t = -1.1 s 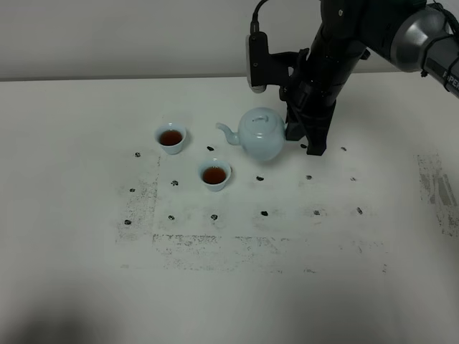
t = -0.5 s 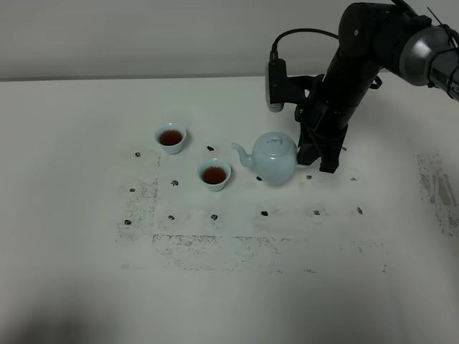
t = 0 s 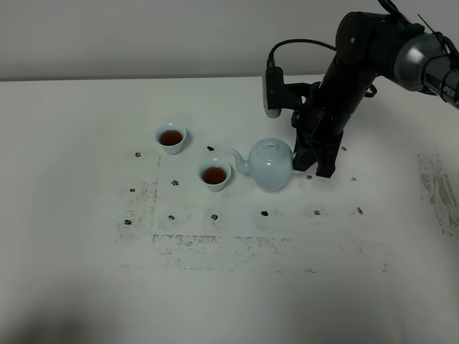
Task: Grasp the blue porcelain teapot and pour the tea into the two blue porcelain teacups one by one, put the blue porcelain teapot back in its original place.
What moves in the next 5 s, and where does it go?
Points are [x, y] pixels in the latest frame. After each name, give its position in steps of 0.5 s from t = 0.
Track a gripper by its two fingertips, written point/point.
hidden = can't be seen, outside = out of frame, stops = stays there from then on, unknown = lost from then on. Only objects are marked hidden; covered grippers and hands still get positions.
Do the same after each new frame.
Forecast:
pale blue porcelain teapot: [271, 164] [276, 168] [279, 176] [279, 188] [276, 193] [274, 195] [273, 196] [273, 196] [275, 196] [277, 196] [274, 199]
black robot gripper: [300, 167]/[323, 173] [303, 180]/[320, 190] [304, 190]/[316, 207] [302, 202]/[314, 221] [300, 207]/[313, 225] [298, 209]/[312, 227] [297, 210]/[311, 228] [297, 210]/[311, 228] [299, 210]/[313, 229] stops

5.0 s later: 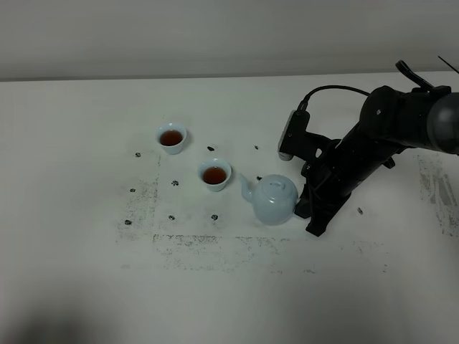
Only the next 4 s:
black robot gripper: [300, 213]/[314, 231] [296, 209]/[310, 227] [290, 219]/[311, 226] [322, 148]/[336, 164] [382, 108]/[394, 134] outside outside outside outside

